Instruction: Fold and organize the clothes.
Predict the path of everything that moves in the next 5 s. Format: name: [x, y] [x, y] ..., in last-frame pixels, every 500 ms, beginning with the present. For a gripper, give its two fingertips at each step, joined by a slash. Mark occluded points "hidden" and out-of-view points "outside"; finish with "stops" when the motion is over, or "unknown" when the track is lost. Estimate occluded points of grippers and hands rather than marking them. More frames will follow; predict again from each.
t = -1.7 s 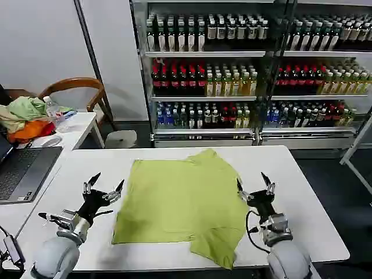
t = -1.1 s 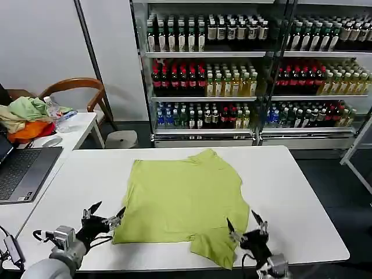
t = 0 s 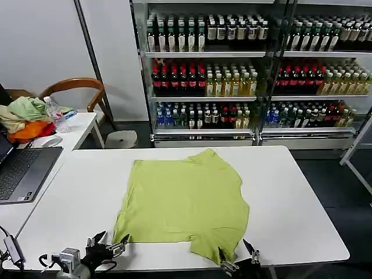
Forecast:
lime green T-shirt: [185, 203] [185, 203] [185, 203] [186, 207] [188, 208] [189, 209] [188, 201] [187, 198] stops
robot's left gripper: [108, 232]/[128, 234] [118, 234]/[119, 234] [121, 233]/[122, 233] [121, 236]/[122, 236] [120, 253]/[121, 253] [117, 233]/[118, 233] [121, 215]/[121, 215] [126, 210]/[127, 211] [128, 208]/[129, 208] [120, 201]/[137, 206] [117, 203]/[136, 208]
robot's right gripper: [219, 250]/[238, 244] [225, 248]/[225, 248] [224, 247]/[224, 247] [230, 252]/[230, 252] [239, 253]/[239, 253] [241, 231]/[241, 231] [235, 212]/[235, 212] [234, 203]/[234, 203] [233, 206]/[233, 206] [225, 205]/[243, 201] [233, 206]/[252, 202]

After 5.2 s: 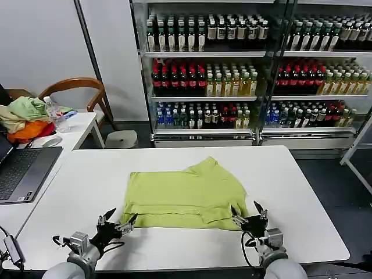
lime green T-shirt: [187, 198] [187, 198] [187, 198] [189, 202] [188, 213] [184, 220] stops
robot's left gripper: [118, 210]/[136, 214] [123, 216]/[124, 217] [126, 218]/[127, 218] [129, 224]/[130, 224] [123, 232]/[124, 232] [108, 240]/[128, 245] [113, 230]/[134, 236] [110, 204]/[130, 209] [107, 192]/[125, 195] [111, 189]/[128, 191] [113, 186]/[129, 188]
robot's right gripper: [234, 213]/[253, 209] [240, 221]/[240, 221] [239, 223]/[239, 223] [242, 230]/[242, 230] [243, 242]/[243, 242] [235, 249]/[248, 244] [235, 237]/[257, 230] [232, 199]/[252, 194] [214, 176]/[231, 172] [206, 175]/[223, 171] [201, 173]/[216, 170]

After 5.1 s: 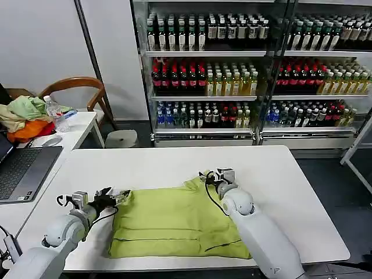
lime green T-shirt: [183, 221] [183, 221] [183, 222] [183, 223] [183, 224] [181, 228] [182, 232] stops
robot's left gripper: [119, 188]/[124, 188] [124, 191]/[125, 191] [125, 192]/[126, 192] [124, 188]/[125, 188] [125, 197]/[126, 197] [120, 205]/[121, 205] [119, 210]/[120, 210] [118, 214]/[119, 215] [112, 216]/[130, 220] [109, 213]/[128, 216] [104, 220]/[125, 219]
robot's right gripper: [206, 174]/[212, 173] [207, 175]/[207, 175] [207, 175]/[207, 175] [210, 175]/[210, 175] [214, 184]/[214, 184] [218, 194]/[218, 194] [222, 204]/[222, 204] [222, 212]/[222, 212] [213, 223]/[233, 218] [222, 220]/[242, 215] [239, 214]/[260, 210]

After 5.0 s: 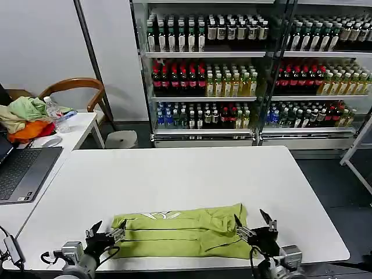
lime green T-shirt: [184, 233] [184, 233] [185, 233] [183, 232] [155, 228] [126, 225] [136, 224] [143, 224] stops
robot's left gripper: [104, 220]/[125, 219] [119, 224]/[120, 224] [125, 227]/[126, 227] [120, 220]/[121, 220] [84, 211]/[85, 211] [59, 200]/[60, 200] [122, 205]/[123, 205] [155, 209]/[156, 209] [155, 205]/[174, 209] [161, 201]/[180, 204] [119, 199]/[138, 199]
robot's right gripper: [239, 214]/[260, 210] [245, 212]/[268, 208] [246, 212]/[268, 209] [245, 211]/[267, 208] [241, 206]/[263, 202] [242, 203]/[265, 199] [252, 205]/[276, 202] [259, 207]/[283, 204] [258, 207]/[282, 204] [256, 205]/[280, 201] [247, 200]/[271, 196]

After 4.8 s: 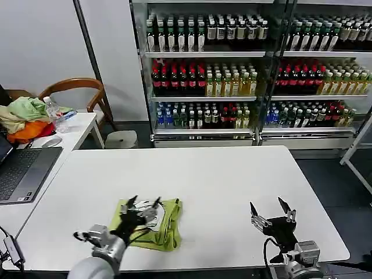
lime green T-shirt: [146, 224] [146, 224] [146, 224] [121, 221] [95, 217] [69, 213] [106, 213] [143, 213] [165, 214] [174, 214] [174, 214]
robot's left gripper: [139, 195]/[158, 196] [107, 209]/[126, 207] [116, 213]/[117, 213] [121, 215]/[122, 215] [111, 203]/[112, 203] [46, 193]/[46, 193] [107, 197]/[108, 197] [160, 195]/[161, 195] [176, 189]/[195, 188] [165, 180]/[184, 181] [115, 184]/[136, 185]
robot's right gripper: [251, 202]/[275, 199] [244, 197]/[267, 193] [242, 197]/[265, 192] [242, 197]/[265, 193] [241, 195]/[264, 190] [237, 192]/[259, 187] [242, 195]/[265, 191] [246, 193]/[269, 188] [253, 184]/[276, 179] [240, 187]/[261, 183] [200, 210]/[218, 207]

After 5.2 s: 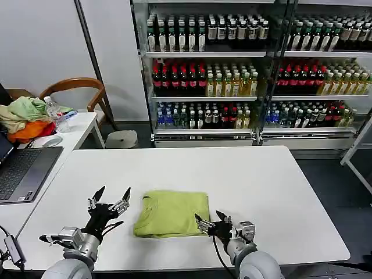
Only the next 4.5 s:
lime green T-shirt: [174, 214] [174, 214] [174, 214] [181, 206] [196, 198] [202, 198] [205, 199] stops
robot's left gripper: [107, 186]/[129, 187] [107, 188]/[128, 189] [108, 189]/[129, 190] [108, 190]/[129, 191] [111, 193]/[131, 194] [109, 191]/[130, 193] [108, 185]/[129, 187] [107, 172]/[128, 177] [103, 156]/[124, 161] [104, 151]/[126, 156]
robot's right gripper: [196, 215]/[214, 212] [202, 218]/[202, 218] [200, 215]/[200, 215] [207, 196]/[207, 196] [222, 190]/[222, 190] [229, 193]/[229, 193] [225, 194]/[244, 194] [245, 180]/[265, 179] [261, 163]/[283, 161] [263, 159]/[285, 156]

